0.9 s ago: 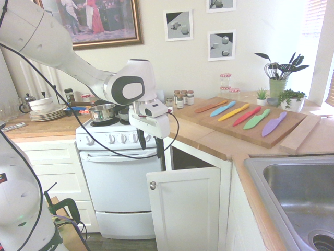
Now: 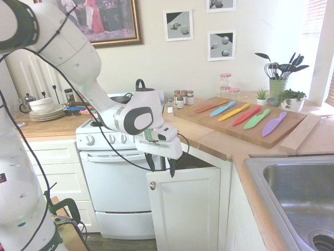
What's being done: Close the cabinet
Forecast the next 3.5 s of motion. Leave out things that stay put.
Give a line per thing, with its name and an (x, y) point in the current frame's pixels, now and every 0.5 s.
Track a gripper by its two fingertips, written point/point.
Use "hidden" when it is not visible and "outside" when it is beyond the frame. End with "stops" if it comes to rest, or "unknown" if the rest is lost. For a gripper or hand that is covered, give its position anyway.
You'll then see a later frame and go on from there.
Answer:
white cabinet door: (186, 216) (186, 216) (186, 216) (186, 216) (186, 216) (188, 213) (191, 208) (194, 202)
robot gripper: (153, 172)/(172, 177) (159, 177)/(177, 181) (164, 183)/(181, 185) (168, 185)/(180, 186) (171, 186)/(177, 187) (173, 180)/(176, 180) (174, 169)/(177, 170) (175, 158)/(177, 159)

